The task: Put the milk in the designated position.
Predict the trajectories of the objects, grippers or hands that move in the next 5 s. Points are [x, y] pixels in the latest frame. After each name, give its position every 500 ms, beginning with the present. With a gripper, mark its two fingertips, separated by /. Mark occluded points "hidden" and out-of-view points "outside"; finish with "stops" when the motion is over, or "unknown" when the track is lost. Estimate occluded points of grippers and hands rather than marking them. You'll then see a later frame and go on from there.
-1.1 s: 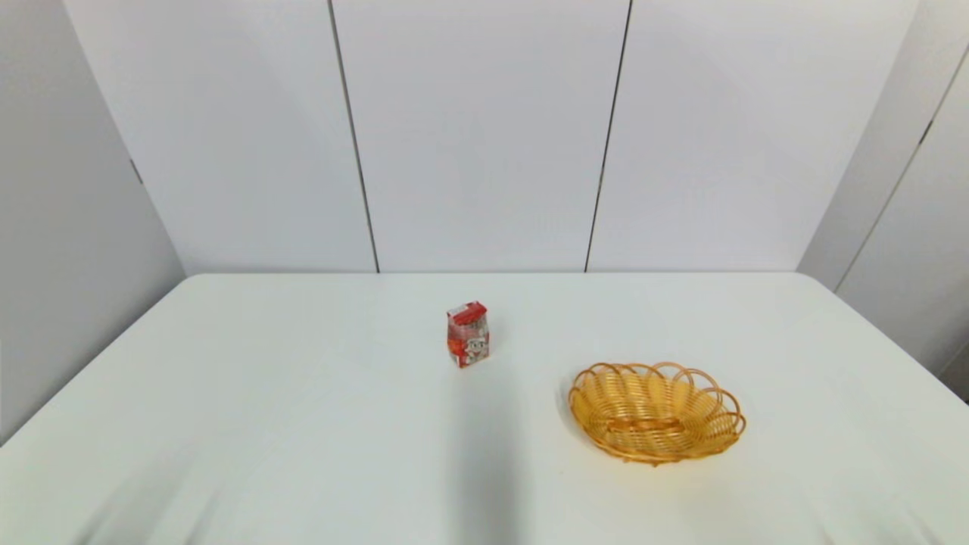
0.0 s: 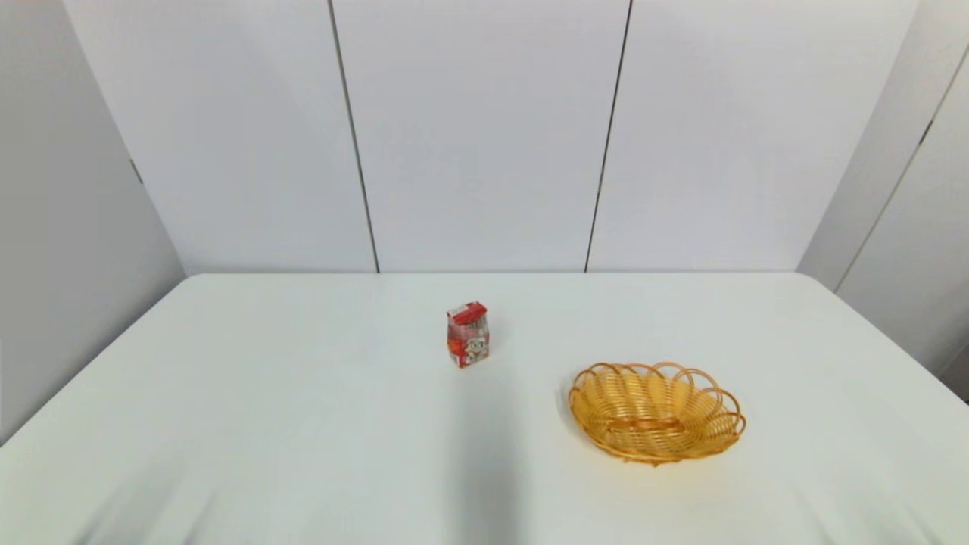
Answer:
red milk carton: [468, 335] [468, 335] [468, 335] [468, 335] [468, 335] [468, 335] [468, 333] [451, 311] [452, 308] [479, 351] [497, 379]
left gripper: outside [60, 494]/[10, 458] [239, 289]/[162, 238] [420, 308]/[385, 258] [469, 324]/[444, 277] [486, 340]/[461, 295] [486, 338]/[466, 311] [466, 311]/[451, 293] [470, 304]/[450, 290] [499, 346]/[470, 339] [522, 373]/[481, 368]

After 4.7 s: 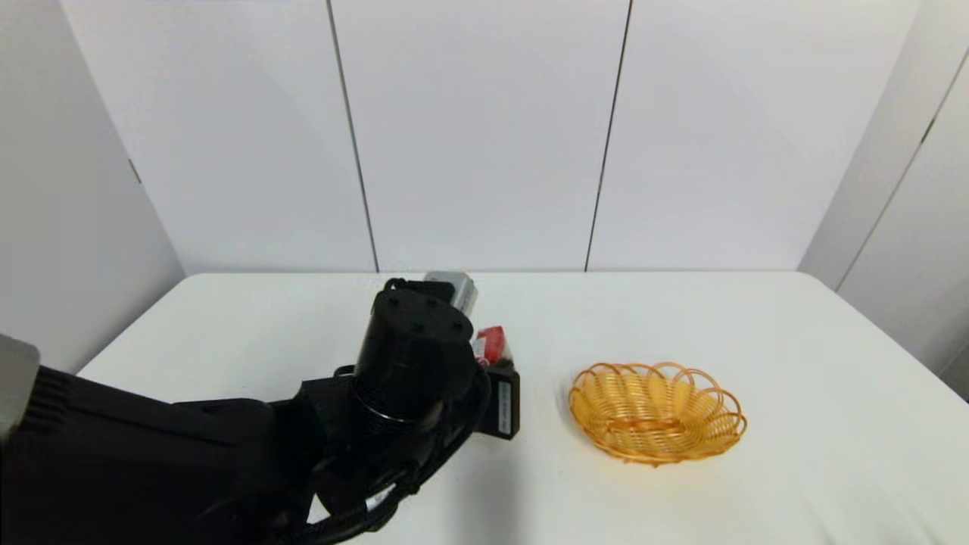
red milk carton: [489, 369] [501, 383] [514, 397] [525, 410] stops
left gripper: [510, 365]/[478, 360] [528, 377]/[482, 372] [545, 389]/[485, 383] [562, 399]/[487, 393] [561, 389]/[470, 376] [489, 394]/[393, 362] [311, 417]/[210, 374] [124, 459]/[28, 426] [75, 518]/[0, 483] [74, 531]/[0, 497] outside

